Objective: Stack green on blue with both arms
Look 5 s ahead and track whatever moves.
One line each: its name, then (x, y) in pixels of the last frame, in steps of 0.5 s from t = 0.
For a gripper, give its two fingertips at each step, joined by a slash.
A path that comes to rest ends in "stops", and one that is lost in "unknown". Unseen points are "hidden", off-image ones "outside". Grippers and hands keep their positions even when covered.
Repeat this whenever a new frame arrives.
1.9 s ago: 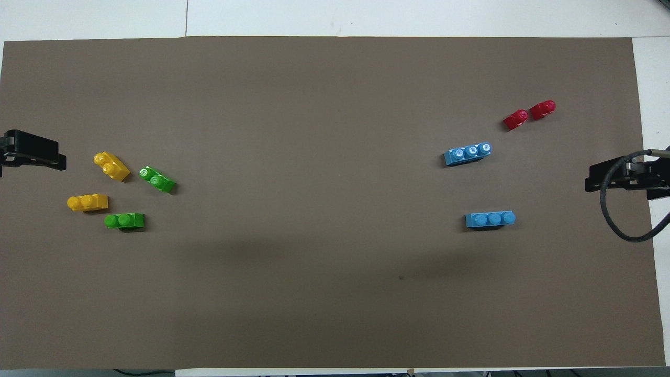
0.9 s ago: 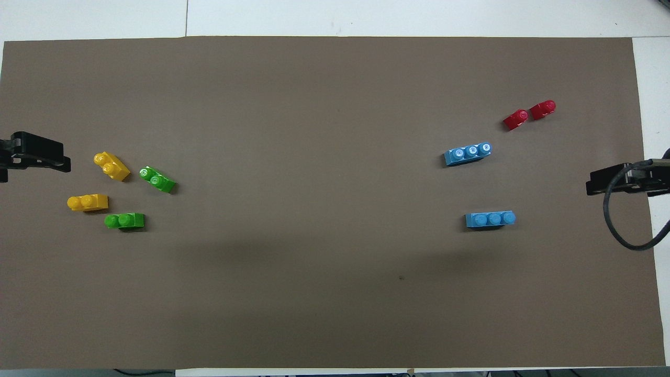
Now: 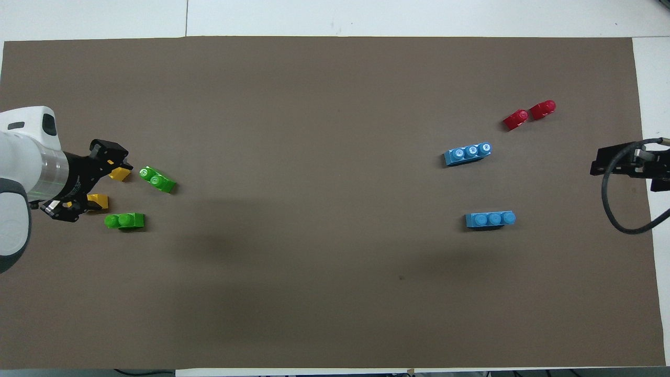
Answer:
green toy brick: (157, 179) (157, 179) (157, 179) (157, 179) (157, 179) (157, 179) (157, 179) (158, 179) (158, 179) (152, 173) (143, 165)
blue toy brick: (467, 154) (467, 154) (467, 154) (467, 154) (467, 154) (467, 154) (467, 154) (467, 154) (467, 154) (466, 152) (451, 136)
robot's left gripper: (125, 166)/(97, 203) (152, 160)/(131, 194) (160, 162)/(139, 193) (160, 162)/(139, 193) (160, 161)/(140, 192) (148, 157)/(130, 189) (157, 157)/(138, 188) (158, 159)/(141, 187) (157, 168)/(151, 179) (156, 164)/(149, 175) (141, 152)/(132, 165)
robot's right gripper: (653, 184)/(596, 168) (599, 183)/(559, 150) (540, 156)/(518, 115) (517, 150)/(503, 110) (500, 156)/(490, 118) (490, 159)/(480, 124) (483, 161)/(474, 126) (483, 161)/(474, 126) (482, 165)/(473, 131) (477, 158)/(472, 139) (469, 142)/(466, 129)

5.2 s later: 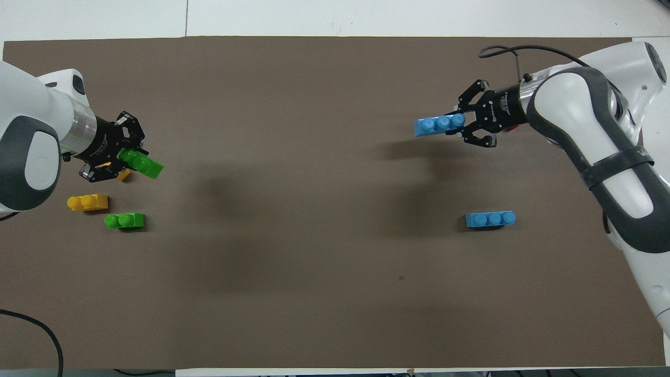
green toy brick: (140, 162) (142, 157) (187, 157) (257, 164) (296, 170) (308, 175) (312, 181) stops
blue toy brick: (440, 125) (343, 141) (322, 157) (323, 171) (321, 179) stops
robot's left gripper: (142, 152)/(133, 165) (142, 147)/(135, 163) (179, 145)/(177, 162) (254, 156)/(253, 172) (294, 162)/(293, 176) (300, 167)/(299, 181) (302, 173)/(302, 187) (303, 174)/(303, 187) (299, 169)/(299, 188) (273, 147)/(271, 186) (214, 129)/(207, 172)
robot's right gripper: (447, 132)/(444, 117) (347, 145)/(347, 130) (335, 171)/(336, 158) (336, 179)/(337, 165) (331, 186)/(331, 173) (332, 188)/(331, 175) (332, 188)/(331, 175) (332, 188)/(331, 175) (332, 188)/(331, 175) (336, 189)/(335, 170) (400, 172)/(399, 136)

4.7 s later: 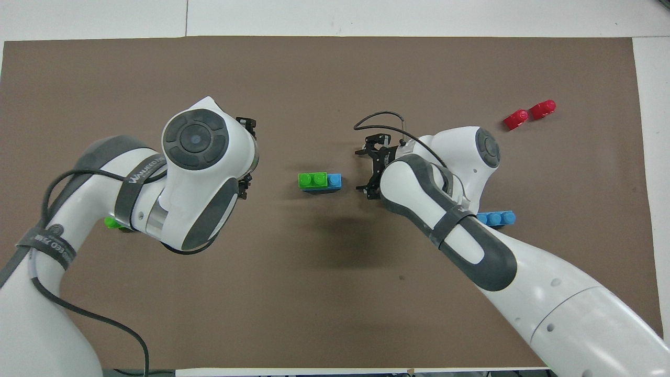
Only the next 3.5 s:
robot's left gripper: (250, 139)/(246, 181) (185, 125)/(171, 168) (99, 144)/(58, 176) (77, 163)/(20, 178) (56, 176)/outside (57, 175)/outside stops
robot's right gripper: (359, 185)/(358, 154) (447, 158)/(442, 120) (535, 135)/(508, 104) (608, 136)/(560, 119) (656, 168)/(594, 160) (662, 168)/(599, 162) stops

